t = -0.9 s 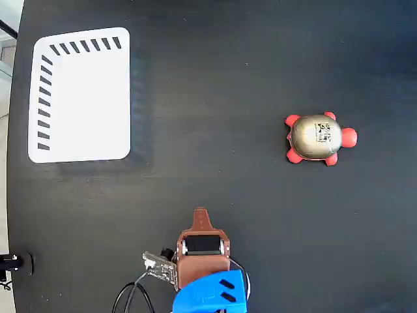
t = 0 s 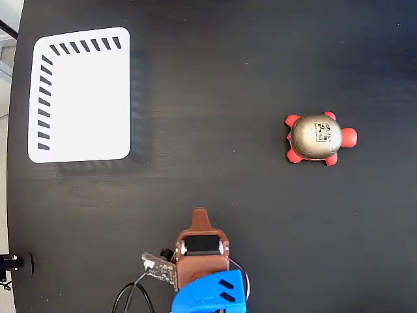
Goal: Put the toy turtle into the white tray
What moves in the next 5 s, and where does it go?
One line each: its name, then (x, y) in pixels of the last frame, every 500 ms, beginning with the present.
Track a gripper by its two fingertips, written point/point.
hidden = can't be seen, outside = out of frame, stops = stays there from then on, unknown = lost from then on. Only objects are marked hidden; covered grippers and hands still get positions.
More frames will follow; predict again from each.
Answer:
brown gripper on blue arm: (200, 208)/(200, 212) (188, 207)/(189, 211) (222, 194)/(222, 201) (297, 142)/(295, 168) (331, 93)/(326, 160) (324, 100)/(321, 160) (323, 108)/(319, 160) (321, 108)/(316, 160) (318, 111)/(313, 160) (317, 121)/(312, 162) (313, 113)/(306, 155)

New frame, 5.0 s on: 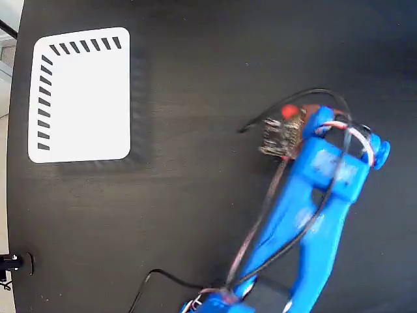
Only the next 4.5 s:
red toy turtle with gold shell: (313, 135) (200, 101) (95, 93) (80, 98) (83, 97) (88, 93) stops
brown gripper on blue arm: (313, 113)/(306, 155) (189, 70)/(195, 122) (77, 69)/(99, 115) (63, 75)/(85, 120) (60, 72)/(85, 122) (57, 71)/(84, 123) (57, 77)/(79, 123) (160, 115)/(164, 131) (189, 156)/(190, 163) (196, 196)/(196, 201)

